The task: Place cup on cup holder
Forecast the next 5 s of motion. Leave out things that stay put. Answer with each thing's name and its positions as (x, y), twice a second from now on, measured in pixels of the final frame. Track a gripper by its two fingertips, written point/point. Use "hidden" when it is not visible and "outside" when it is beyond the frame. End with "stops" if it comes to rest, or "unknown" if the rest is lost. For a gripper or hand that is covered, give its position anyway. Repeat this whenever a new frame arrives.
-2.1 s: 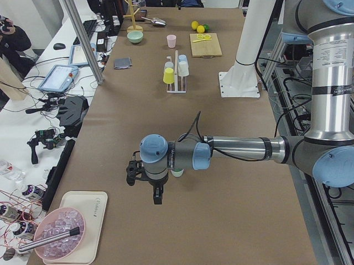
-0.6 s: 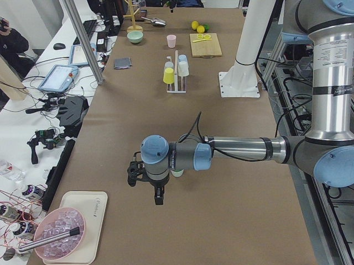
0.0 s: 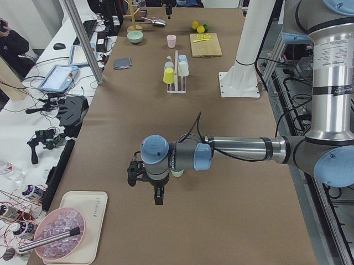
robot's left gripper: (160, 200)/(162, 179) (160, 198)/(161, 177) (152, 186)/(154, 167) (145, 173)/(148, 156) (144, 165)/(148, 150) (148, 166)/(153, 151) (153, 168)/(158, 153) (159, 170)/(164, 155) (165, 171)/(169, 157) (168, 173)/(172, 158) (172, 173)/(176, 159)
robot's right gripper: (169, 19)/(171, 15) (168, 26)/(170, 22) (165, 30)/(167, 26) (163, 35)/(164, 29) (160, 36)/(162, 31) (160, 39)/(162, 34) (162, 42)/(163, 37) (163, 43)/(164, 37) (164, 43)/(165, 38) (166, 44)/(167, 38) (167, 45)/(167, 40)

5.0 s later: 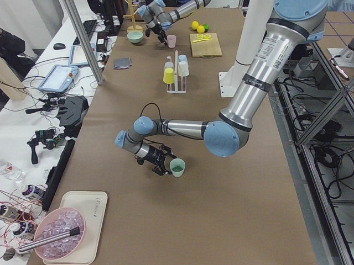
light green cup: (178, 167) (178, 167) (179, 167) (179, 167) (179, 167) (179, 167) (179, 167) (179, 168) (175, 167) (170, 166) (164, 165)
pink cup: (171, 41) (171, 41) (172, 41) (172, 41) (172, 41) (172, 41) (171, 39) (169, 36) (166, 34) (163, 33) (161, 32)
robot's left gripper: (172, 173)/(176, 159) (174, 174)/(178, 159) (177, 177)/(180, 162) (177, 177)/(181, 162) (179, 178)/(182, 163) (180, 177)/(183, 163) (180, 177)/(183, 164) (181, 177)/(183, 166) (178, 177)/(181, 165) (175, 174)/(178, 162) (165, 176)/(168, 163)
robot's right gripper: (167, 45)/(167, 40) (168, 46)/(169, 41) (170, 46)/(171, 41) (171, 47)/(172, 42) (172, 48)/(173, 43) (172, 48)/(173, 44) (171, 46)/(172, 42) (169, 43)/(169, 40) (166, 41)/(165, 38) (162, 40)/(161, 39) (161, 37)/(159, 37)

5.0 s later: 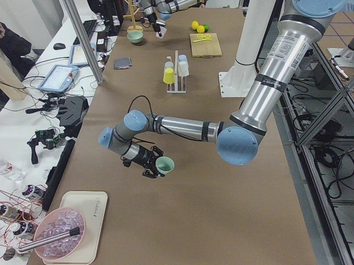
light green cup: (164, 165) (149, 168) (133, 170) (118, 171) (111, 168) (130, 165) (137, 143) (143, 121) (150, 100) (158, 81) (165, 70)
pink cup: (161, 32) (159, 30) (157, 28) (156, 25) (156, 23) (158, 23) (162, 20) (166, 17) (169, 14) (172, 10) (172, 10)
robot's left gripper: (165, 176)/(168, 163) (151, 178)/(155, 166) (132, 183)/(138, 171) (108, 181)/(116, 171) (100, 176)/(109, 166) (126, 171)/(133, 161) (136, 156)/(142, 146) (140, 131)/(146, 122) (143, 102)/(149, 92) (148, 79)/(155, 70) (161, 71)/(169, 64)
robot's right gripper: (161, 37)/(159, 37) (162, 38)/(159, 39) (160, 38)/(157, 38) (157, 29)/(153, 29) (158, 26)/(153, 27) (160, 26)/(155, 27) (161, 25)/(155, 26) (167, 20)/(161, 24) (173, 13)/(168, 19) (176, 6)/(171, 14) (176, 4)/(172, 13)

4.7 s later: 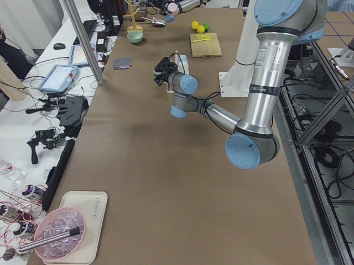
light green cup: (161, 72) (168, 68) (175, 63) (179, 61) (180, 61) (180, 60) (179, 59) (181, 60) stops
pink cup: (173, 8) (171, 12) (168, 15) (168, 19) (169, 23) (168, 24) (166, 25) (164, 27) (163, 31) (162, 36) (161, 41)
robot's left gripper: (154, 75)/(162, 67) (168, 68)/(176, 61) (170, 65)/(179, 59) (172, 64)/(180, 59) (173, 63)/(181, 59) (173, 63)/(181, 58) (173, 61)/(181, 57) (175, 62)/(183, 57) stops
robot's right gripper: (176, 5)/(171, 13) (176, 5)/(172, 13) (174, 10)/(169, 16) (170, 11)/(164, 17) (172, 16)/(166, 22) (172, 17)/(165, 20) (171, 19)/(165, 22) (170, 22)/(162, 25) (167, 25)/(159, 28) (164, 31)/(156, 34) (164, 36)/(156, 39)

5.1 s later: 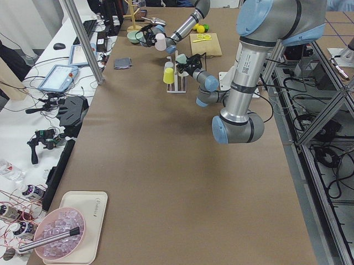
light green cup: (182, 60) (182, 59) (182, 59) (182, 60) (182, 60) (182, 63) (183, 70) (183, 76) stops
pink cup: (160, 42) (165, 47) (167, 50) (168, 53) (168, 57) stops
robot's left gripper: (176, 62)/(184, 57) (176, 61)/(184, 57) (176, 61)/(184, 57) (176, 61)/(184, 58) (176, 62)/(184, 59) (176, 62)/(184, 58) (175, 63)/(186, 58) (175, 60)/(186, 55) (168, 51)/(180, 46) (150, 50)/(162, 47) (130, 64)/(142, 62)
robot's right gripper: (165, 37)/(157, 41) (169, 42)/(162, 46) (171, 45)/(164, 49) (172, 45)/(165, 50) (172, 45)/(163, 50) (172, 43)/(161, 49) (168, 34)/(158, 40) (171, 26)/(161, 33) (179, 18)/(171, 28) (189, 12)/(182, 25) (187, 17)/(181, 29)

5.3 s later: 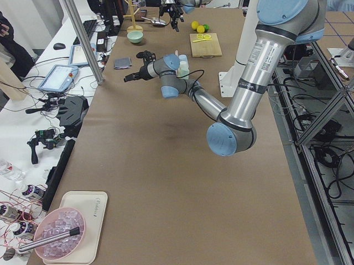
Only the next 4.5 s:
robot's left gripper: (125, 80)/(136, 78) (120, 113)/(131, 109) (123, 138)/(132, 128) (138, 161)/(141, 145) (153, 183)/(151, 164) (161, 193)/(157, 174) (161, 193)/(156, 174) (154, 190)/(150, 171) stops
robot's right gripper: (183, 23)/(178, 32) (182, 26)/(180, 31) (184, 25)/(183, 28) (186, 23)/(186, 21) (185, 21)/(184, 18) (184, 20)/(184, 17) (182, 16)/(182, 12) (178, 8)/(178, 3) (177, 5)/(178, 0) (173, 5)/outside

